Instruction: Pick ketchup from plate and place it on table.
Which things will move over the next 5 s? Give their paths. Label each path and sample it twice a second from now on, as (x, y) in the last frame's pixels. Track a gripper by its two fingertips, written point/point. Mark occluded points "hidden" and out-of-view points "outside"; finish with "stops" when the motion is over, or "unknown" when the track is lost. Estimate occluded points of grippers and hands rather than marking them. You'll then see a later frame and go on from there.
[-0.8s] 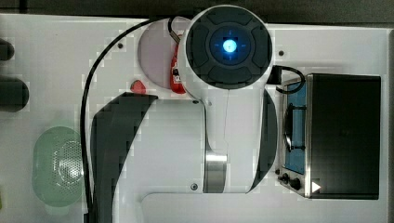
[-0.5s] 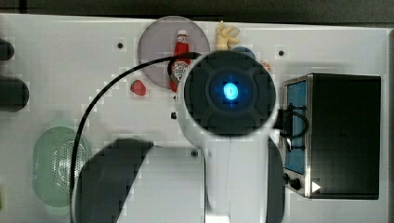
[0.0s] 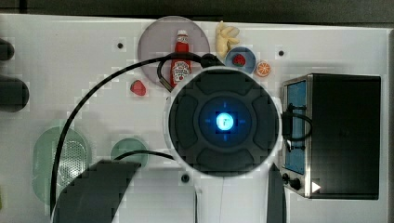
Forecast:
red ketchup bottle: (180, 63) (180, 63) (180, 63) hidden hidden (180, 63) (181, 60) (182, 57) (184, 57) (196, 55) (206, 85)
gripper: (220, 141)/(187, 108) (220, 115)/(187, 94) (212, 104)/(184, 89) (205, 81)/(176, 72) (203, 76)/(176, 72) (199, 77)/(174, 74) (195, 73)/(171, 70) (193, 75)/(175, 73) (196, 73)/(177, 71) (209, 63)/(184, 58) (221, 102)/(194, 95)

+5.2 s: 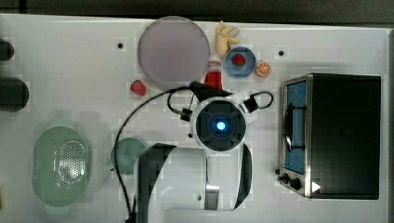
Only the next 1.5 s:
red ketchup bottle: (211, 107) (209, 120) (208, 123) hidden
gripper: (222, 126)/(198, 119) (219, 144)/(200, 137) (221, 141)/(197, 131) (219, 139)/(195, 126)

